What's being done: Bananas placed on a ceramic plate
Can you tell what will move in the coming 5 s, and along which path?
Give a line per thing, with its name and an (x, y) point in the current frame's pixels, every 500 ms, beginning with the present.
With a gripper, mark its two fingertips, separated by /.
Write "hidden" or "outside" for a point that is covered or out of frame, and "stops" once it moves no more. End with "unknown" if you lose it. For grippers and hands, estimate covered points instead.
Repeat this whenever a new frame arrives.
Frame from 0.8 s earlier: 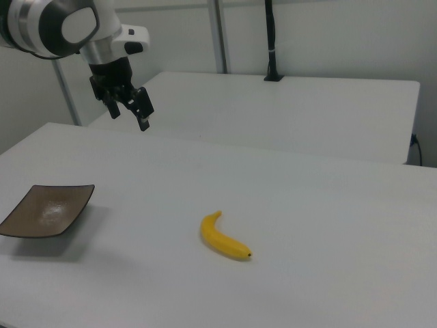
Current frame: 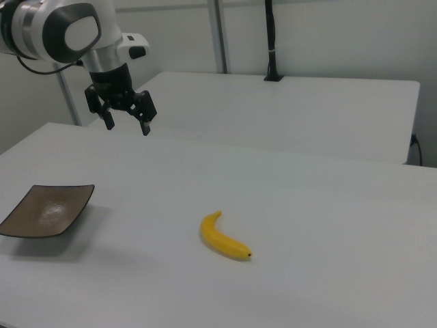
yellow banana: (221, 240) (221, 240) (221, 240) (221, 240) (221, 240) (221, 240) (223, 241) (224, 241) (219, 227) (210, 204) (165, 181)
gripper: (146, 134)/(114, 129) (164, 137)/(126, 144) (177, 139)/(140, 150) (204, 159)/(168, 170) (216, 184)/(182, 195) (227, 210)/(195, 222) (230, 225)/(199, 237) (226, 232)/(206, 240) (223, 235)/(211, 240) (218, 215)/(205, 221) (171, 165)/(156, 169)

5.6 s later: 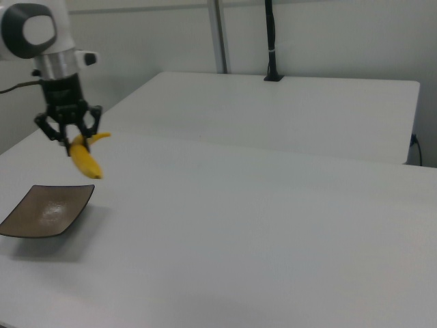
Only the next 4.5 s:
yellow banana: (84, 155) (64, 174) (44, 193) (39, 205) (40, 209) (38, 211) (37, 212) stops
gripper: (91, 153)/(76, 155) (36, 168)/(23, 169) (40, 194)/(27, 194) (47, 206)/(35, 206) (50, 207)/(32, 206) (55, 203)/(26, 202) (66, 177)/(37, 176) (89, 138)/(62, 135) (125, 136)/(97, 129) (136, 143)/(107, 138)

